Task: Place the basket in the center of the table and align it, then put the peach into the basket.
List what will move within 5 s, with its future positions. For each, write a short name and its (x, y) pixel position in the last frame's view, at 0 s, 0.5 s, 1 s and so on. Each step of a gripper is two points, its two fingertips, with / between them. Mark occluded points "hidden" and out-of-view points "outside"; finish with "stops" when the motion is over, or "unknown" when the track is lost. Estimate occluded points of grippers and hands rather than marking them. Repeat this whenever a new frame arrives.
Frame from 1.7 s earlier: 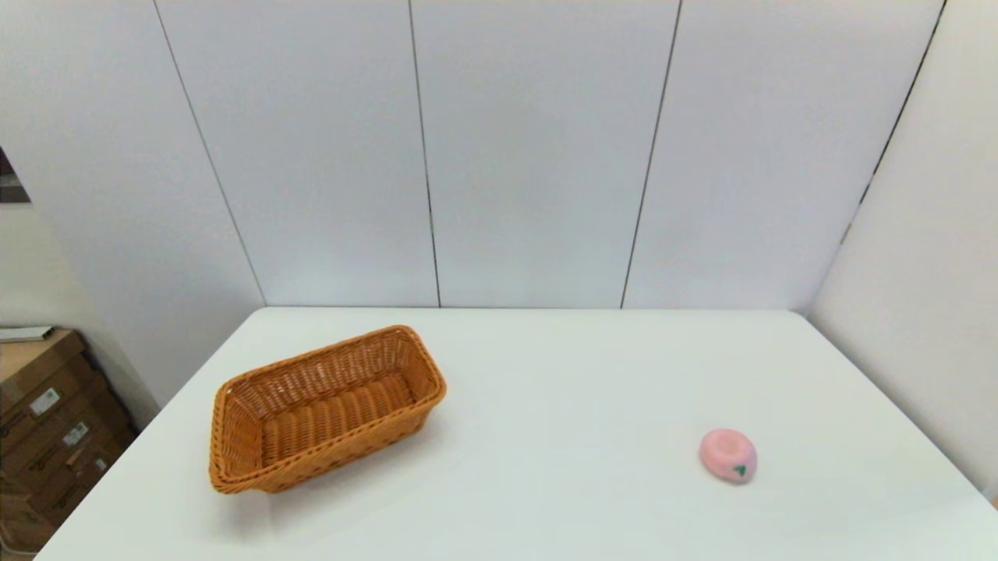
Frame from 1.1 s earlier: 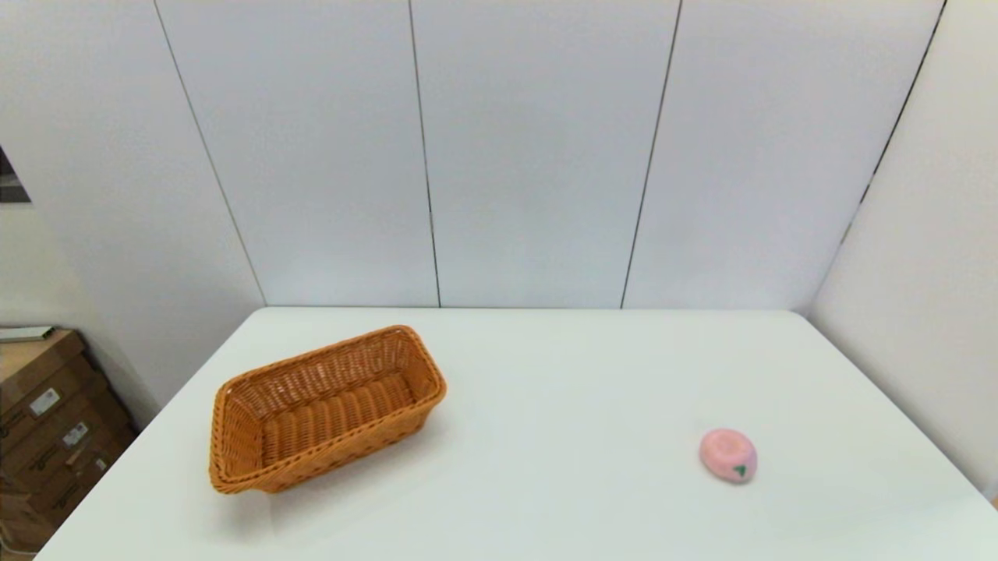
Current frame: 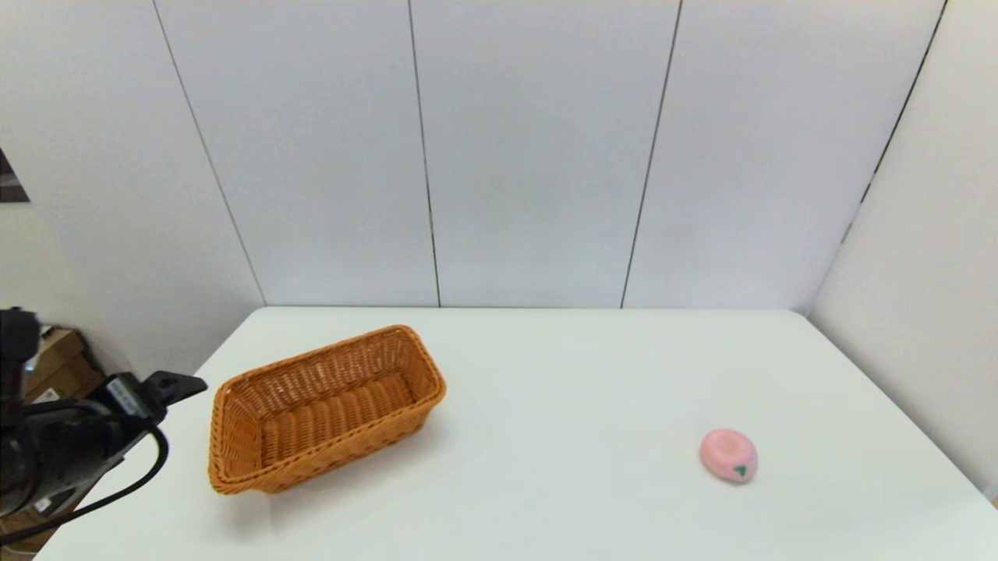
brown wicker basket: (327, 410) (327, 410) (327, 410) (318, 403) (318, 379) (421, 368) (506, 384) (540, 435) (550, 453) (552, 442) (552, 445)
left gripper: (207, 385)/(123, 458) (237, 408)/(167, 475) (267, 430)/(210, 492) (253, 452)/(239, 464) (253, 430)/(243, 438) (336, 409)/(326, 417) (408, 412)/(397, 420) (442, 452)/(431, 458) (452, 466)/(441, 472) stops

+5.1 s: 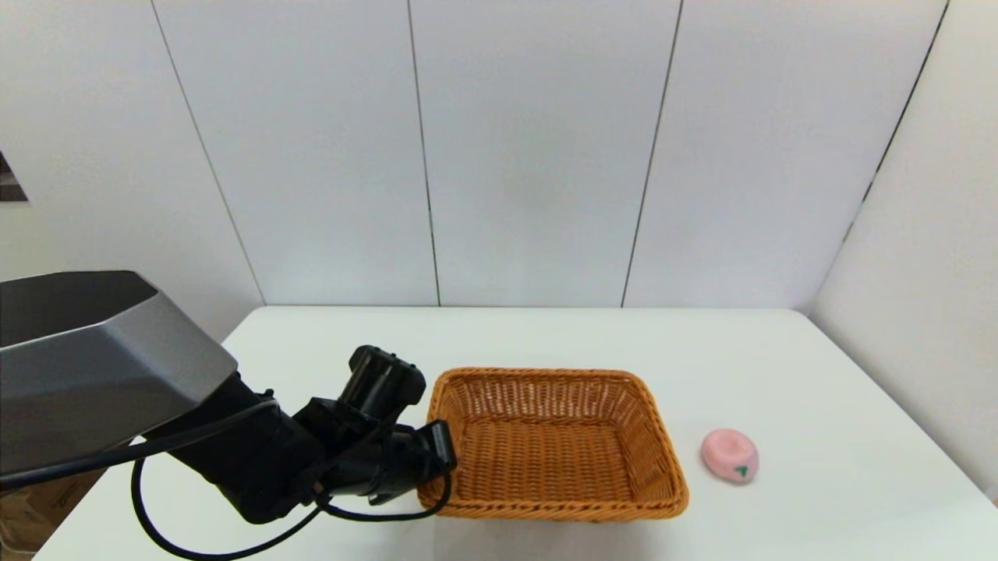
left gripper: (457, 463)/(444, 469) (471, 449)/(422, 474) (459, 391)/(386, 434) (274, 353)/(141, 460) outside outside outside outside outside outside outside
right gripper: outside outside outside outside outside outside outside outside outside (957, 528)/(996, 520) (860, 512)/(912, 498)

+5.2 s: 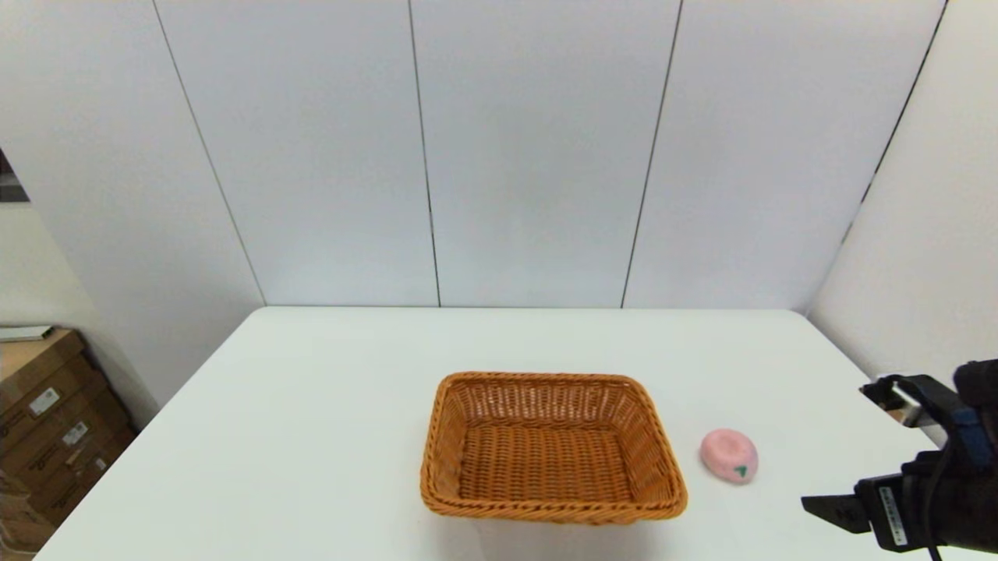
pink peach: (728, 455) (728, 455) (728, 455) (728, 455) (732, 454) (729, 455) (747, 379) (661, 404) (613, 416) (567, 428) (556, 451)
right gripper: (801, 502)/(861, 485) (752, 482)/(807, 462) (714, 461)/(765, 441) (707, 461)/(755, 442) (725, 462)/(752, 446) (727, 460)/(747, 447) (752, 380)/(767, 372) (674, 402)/(690, 396) (621, 419)/(638, 409) (569, 435)/(588, 421) (549, 438)/(584, 418)

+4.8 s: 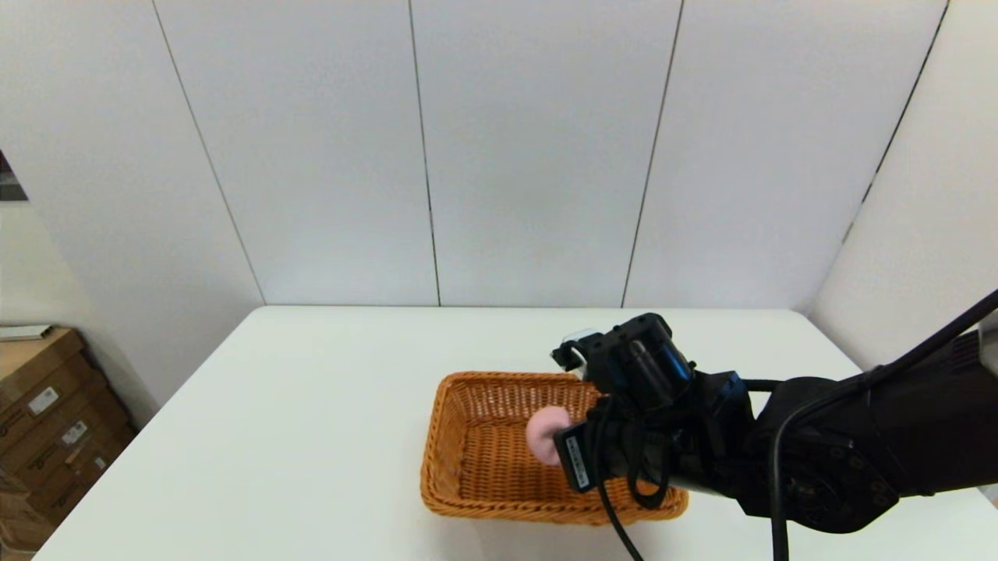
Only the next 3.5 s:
pink peach: (552, 435) (561, 474) stops
right gripper: (554, 443)/(574, 427) (549, 425)/(605, 401) (646, 324)/(719, 309) outside outside outside outside outside

